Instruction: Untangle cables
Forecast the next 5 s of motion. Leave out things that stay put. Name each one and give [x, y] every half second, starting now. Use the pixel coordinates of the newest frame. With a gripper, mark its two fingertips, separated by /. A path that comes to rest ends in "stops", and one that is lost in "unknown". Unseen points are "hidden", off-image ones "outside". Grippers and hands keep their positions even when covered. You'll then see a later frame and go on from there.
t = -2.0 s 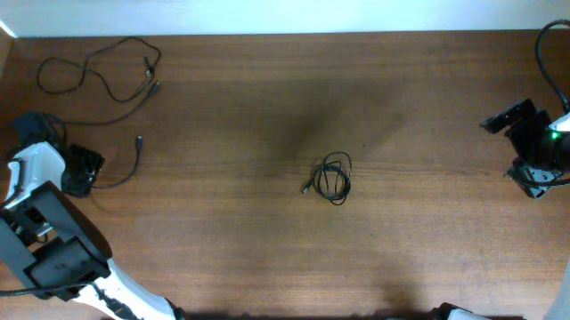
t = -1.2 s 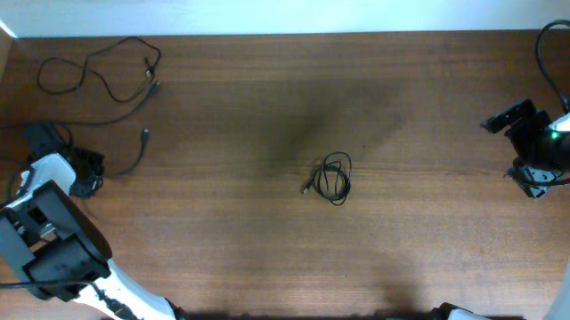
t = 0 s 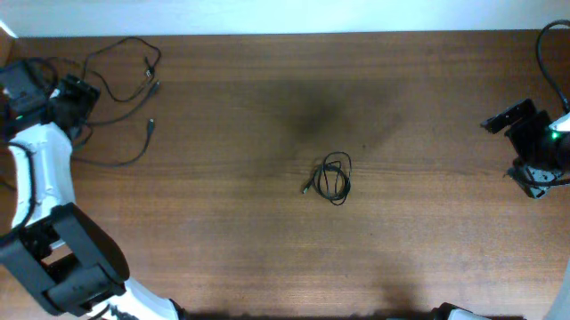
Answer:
thick black USB cable: [69, 133] [69, 133] [69, 133] [69, 133] [69, 133] [80, 147] [83, 150] [84, 151] [84, 151] [85, 149] [87, 145]
robot's left gripper: [79, 114]/[91, 88] [105, 90]/[115, 85] [110, 104]/[110, 104] [114, 110]/[114, 110] [123, 118]/[123, 118] [126, 133]/[126, 133] [110, 116]/[110, 116] [88, 159]/[88, 159] [100, 177]/[100, 177] [108, 174]/[108, 174] [110, 162]/[110, 162]

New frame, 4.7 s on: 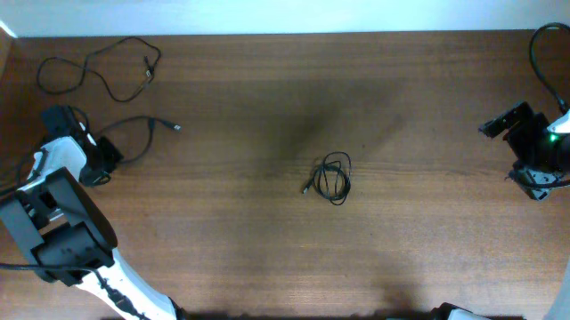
robot's left gripper: [111, 167]/[111, 167] [97, 155]/[97, 155] [36, 187]/[36, 187] [19, 173]/[19, 173] [28, 130]/[28, 130] [2, 114]/[24, 99] [50, 166]/[73, 130] [11, 184]/[20, 152] [13, 145]/[13, 145] [18, 148]/[27, 132] [37, 85]/[52, 66]

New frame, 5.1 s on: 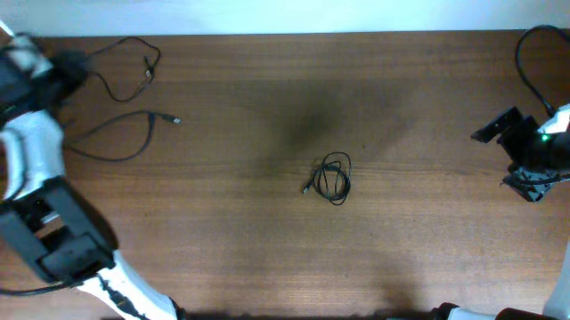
thin black USB cable: [331, 179] [331, 179] [331, 179] [331, 179] [358, 172] [354, 165] [363, 156] [382, 150] [381, 132] [275, 123] [335, 119]
robot's left gripper: [79, 73]/[98, 54] [247, 111]/[281, 100] [310, 146]/[339, 152] [322, 162]/[322, 162] [360, 145]/[360, 145] [371, 132]/[371, 132] [363, 121]/[363, 121] [372, 111]/[372, 111] [301, 68]/[301, 68] [303, 72]/[303, 72] [347, 73]/[347, 73]
robot's right gripper: [472, 137]/[502, 177] [426, 144]/[463, 173] [423, 147]/[459, 177] [423, 148]/[458, 178] [409, 152]/[442, 181] [379, 149]/[412, 173] [368, 140]/[396, 160] [388, 143]/[424, 166] [452, 156]/[488, 190] [448, 153]/[480, 188] [397, 137]/[426, 165]

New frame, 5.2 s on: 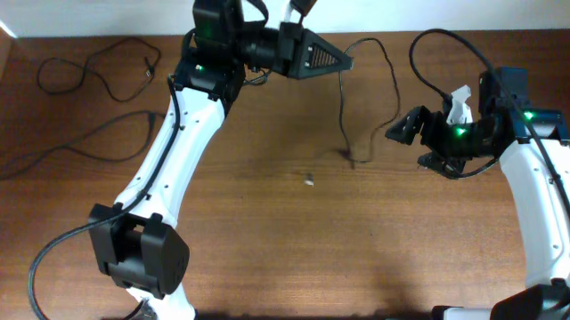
thin black USB cable: [359, 117] [349, 117] [338, 117] [351, 105] [350, 105] [357, 92] [355, 81] [321, 87] [314, 106] [346, 137] [355, 157]
robot's left gripper: [349, 63]/[349, 63] [357, 52]/[357, 52] [347, 44]/[347, 44] [351, 32]/[351, 32] [358, 16]/[358, 16] outside [288, 1]/[288, 1] [275, 13]/[275, 13] [314, 35]/[314, 35] [338, 62]/[338, 62] [359, 85]/[359, 85]
robot's right gripper: [388, 134]/[418, 159] [385, 126]/[412, 151] [383, 122]/[408, 148] [371, 121]/[401, 143] [344, 126]/[378, 147] [361, 140]/[396, 164] [427, 147]/[459, 177] [435, 137]/[465, 168] [409, 117]/[425, 139] [415, 105]/[422, 128] [395, 113]/[418, 126]

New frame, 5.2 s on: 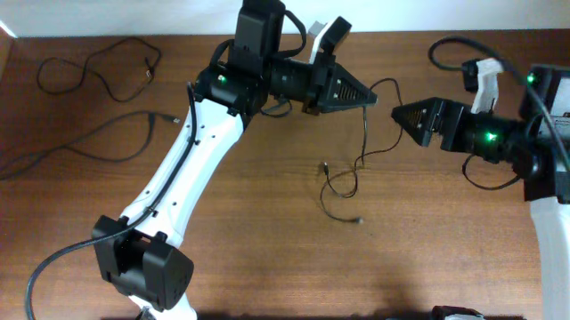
thin black USB cable: [359, 161] [353, 172] [351, 170] [360, 156] [376, 138] [382, 139] [378, 139] [375, 140] [368, 145] [365, 146] [354, 140]
robot's left gripper: [372, 99]/[372, 99] [372, 104]/[372, 104] [369, 106]/[369, 106] [369, 99]/[371, 95] [369, 76]/[379, 76] [375, 67]/[379, 80] [341, 36]/[359, 53] [363, 47]/[371, 82] [375, 48]/[381, 84] [382, 67]/[382, 67] [382, 50]/[382, 50]
robot's right gripper: [396, 113]/[428, 118] [395, 116]/[430, 94] [380, 99]/[393, 90] [399, 75]/[400, 75] [424, 89]/[424, 89] [426, 89]/[427, 89] [417, 94]/[417, 94] [416, 92]/[417, 92] [396, 101]/[396, 101] [395, 103]/[395, 103] [402, 100]/[443, 108]

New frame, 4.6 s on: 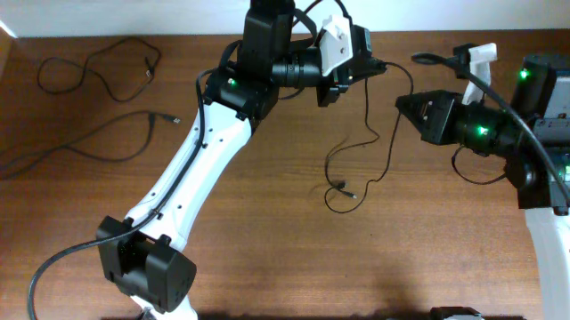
thin black USB cable: [365, 147] [352, 138] [332, 134] [290, 136] [218, 150] [177, 165] [130, 188] [111, 198] [82, 219] stops
robot's left gripper: [382, 67]/[382, 67] [372, 44]/[372, 44] [325, 61]/[325, 61] [234, 75]/[234, 75] [129, 118]/[129, 118] [75, 153]/[75, 153] [19, 191]/[19, 191] [4, 210]/[4, 210] outside outside/[16, 202] [37, 198]/[58, 173]
robot's right gripper: [398, 102]/[398, 102] [405, 99]/[447, 108] [406, 104]/[449, 114] [403, 109]/[445, 121] [403, 108]/[445, 119] [403, 106]/[445, 117] [408, 104]/[452, 116] stops

